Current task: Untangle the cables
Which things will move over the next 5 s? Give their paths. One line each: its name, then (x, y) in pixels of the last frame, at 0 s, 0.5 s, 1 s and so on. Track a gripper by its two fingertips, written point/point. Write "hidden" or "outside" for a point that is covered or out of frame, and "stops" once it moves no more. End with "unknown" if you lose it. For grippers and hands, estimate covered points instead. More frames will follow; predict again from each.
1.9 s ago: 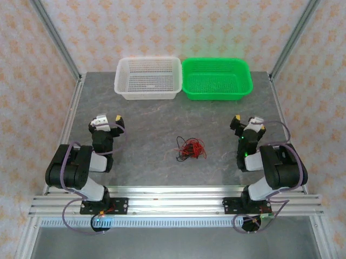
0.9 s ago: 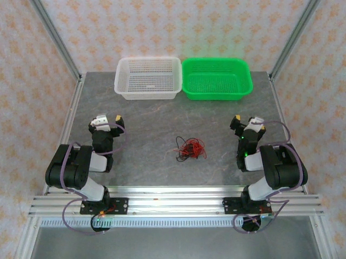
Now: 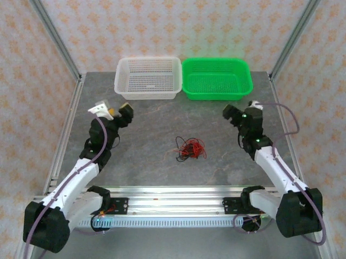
short red wire: (189, 149) (189, 149) (189, 149) (188, 149) (187, 150) (188, 150) (189, 151) (180, 149) (177, 149) stops
long red cable: (195, 148) (195, 148) (194, 148) (193, 148) (192, 148) (194, 148) (196, 149) (188, 148) (185, 147) (187, 147) (184, 146)
black cable: (186, 149) (185, 149) (185, 149) (184, 150) (184, 151) (183, 149) (182, 147) (173, 146) (171, 146) (171, 145) (169, 147)
robot's left gripper: (112, 109)/(126, 104) (139, 132)/(153, 129) (145, 137)/(159, 134) (155, 138)/(169, 138) (177, 147)/(191, 154) (178, 147)/(190, 155) (180, 149)/(180, 149) (172, 149)/(173, 149) (169, 148)/(170, 148) (170, 147)/(171, 147) (164, 141)/(174, 141)
robot's right gripper: (229, 107)/(244, 116) (193, 142)/(208, 145) (193, 147)/(206, 149) (200, 148)/(200, 148) (197, 150)/(198, 150) (199, 150)/(199, 150) (203, 151)/(203, 151) (209, 156)/(214, 160) (194, 148)/(207, 154) (191, 153)/(201, 157) (195, 148)/(195, 148)

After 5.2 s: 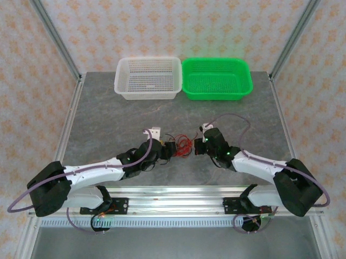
black cable: (169, 148) (167, 150) (166, 151) (165, 152) (163, 153) (163, 151) (164, 151) (164, 151) (165, 151) (165, 151) (168, 152)
robot's left gripper: (162, 141)/(173, 142) (158, 140)/(173, 142) (165, 138)/(177, 141) (169, 143)/(170, 143) (171, 139)/(172, 139) (166, 138)/(166, 138) (165, 139)/(166, 139) (166, 140)/(166, 139) (166, 140)/(166, 140) (167, 140)/(167, 140) (158, 142)/(167, 139)
robot's right gripper: (196, 141)/(196, 141) (196, 139)/(196, 139) (194, 140)/(204, 142) (195, 146)/(206, 151) (189, 149)/(200, 156) (187, 145)/(196, 155) (185, 145)/(192, 154) (180, 145)/(187, 153) (182, 144)/(191, 151) (180, 147)/(184, 150) (189, 137)/(190, 137)

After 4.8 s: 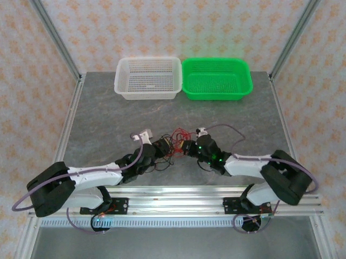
short red wire: (171, 151) (178, 151) (182, 152) (181, 151) (178, 151) (175, 151) stops
long red cable: (180, 141) (187, 138) (191, 137) (192, 140) (195, 146) (197, 150) (197, 151) (196, 149) (196, 148) (197, 147) (198, 146)
black cable: (165, 151) (174, 154) (178, 155) (178, 153) (176, 151) (175, 152) stops
robot's left gripper: (164, 141)/(166, 140) (160, 139)/(170, 137) (176, 142)/(186, 144) (175, 144)/(178, 144) (164, 144)/(166, 144) (156, 145)/(161, 144) (160, 133)/(169, 131) (173, 141)/(179, 141) (157, 142)/(162, 140) (177, 127)/(189, 127) (188, 136)/(198, 140)
robot's right gripper: (183, 143)/(183, 143) (193, 136)/(194, 136) (195, 137)/(195, 137) (196, 139)/(197, 139) (207, 150)/(207, 150) (206, 154)/(213, 159) (202, 144)/(214, 148) (196, 150)/(204, 152) (208, 149)/(208, 149) (203, 133)/(210, 137) (213, 140)/(221, 147)

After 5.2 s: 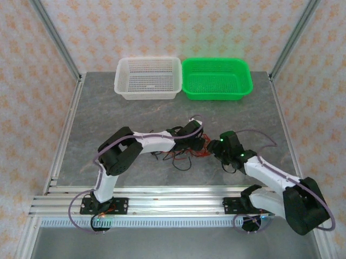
short red wire: (175, 151) (172, 151) (162, 152) (151, 153) (146, 154) (146, 152) (156, 151) (190, 149) (188, 147) (182, 144) (177, 141)
long red cable: (198, 146) (188, 145) (174, 145) (160, 146) (152, 148) (152, 147) (160, 146) (196, 145) (195, 145) stops
black cable: (173, 152) (171, 153) (161, 155) (151, 157) (146, 157) (148, 155) (159, 153) (198, 152) (197, 152) (194, 150) (190, 148)
robot's left gripper: (192, 138)/(201, 142) (177, 136)/(177, 136) (158, 125)/(159, 125) (148, 127)/(149, 127) (131, 147)/(131, 147) (124, 160)/(135, 156) (153, 143)/(154, 142) (183, 140)/(187, 140) (177, 137)/(185, 136) (166, 139)/(174, 137) (149, 140)/(157, 138)
robot's right gripper: (210, 146)/(218, 153) (209, 152)/(216, 156) (201, 147)/(202, 148) (176, 140)/(176, 140) (160, 144)/(161, 144) (164, 142)/(165, 143) (188, 131)/(189, 131) (193, 138)/(194, 138) (194, 147)/(196, 148) (204, 147)/(206, 148) (211, 142)/(213, 143)

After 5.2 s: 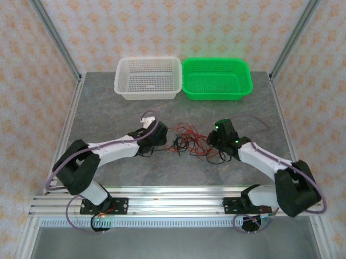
short red wire: (175, 139) (174, 138) (172, 136) (158, 134) (152, 135) (156, 140) (158, 142) (158, 142) (160, 141) (167, 135) (170, 126)
black cable: (189, 147) (189, 147) (188, 146) (185, 143) stops
robot's left gripper: (149, 137)/(161, 135) (164, 133)/(177, 133) (161, 140)/(173, 141) (148, 139)/(161, 138) (140, 140)/(153, 138) (146, 116)/(161, 114) (132, 129)/(144, 127) (139, 137)/(151, 135) (144, 133)/(144, 133) (155, 115)/(155, 115) (163, 108)/(163, 108)
robot's right gripper: (210, 138)/(213, 140) (195, 135)/(203, 138) (194, 139)/(208, 142) (195, 136)/(208, 138) (203, 136)/(214, 138) (198, 120)/(209, 123) (193, 123)/(202, 124) (192, 130)/(201, 131) (191, 135)/(199, 136) (180, 132)/(186, 134) (172, 128)/(178, 131)

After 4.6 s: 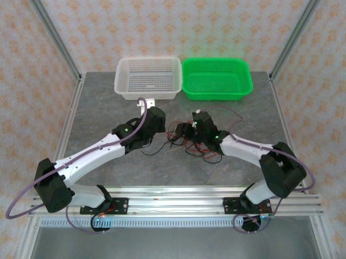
short red wire: (168, 133) (171, 124) (169, 105) (169, 86) (164, 74) (154, 73) (149, 76) (150, 81) (148, 81) stops
robot's left gripper: (156, 116)/(156, 116) (164, 103)/(164, 103) (164, 88)/(164, 88) (162, 63)/(162, 63) (149, 42)/(149, 42) (142, 34)/(142, 34) (146, 59)/(146, 59) (144, 76)/(153, 75) (139, 66)/(156, 64) (132, 56)/(153, 53) (143, 89)/(157, 87)
robot's right gripper: (177, 129)/(183, 132) (173, 130)/(179, 133) (178, 133)/(184, 136) (181, 135)/(188, 138) (190, 130)/(199, 133) (197, 136)/(206, 139) (198, 139)/(207, 142) (196, 139)/(206, 142) (196, 138)/(207, 141) (195, 133)/(206, 136) (191, 120)/(199, 118)

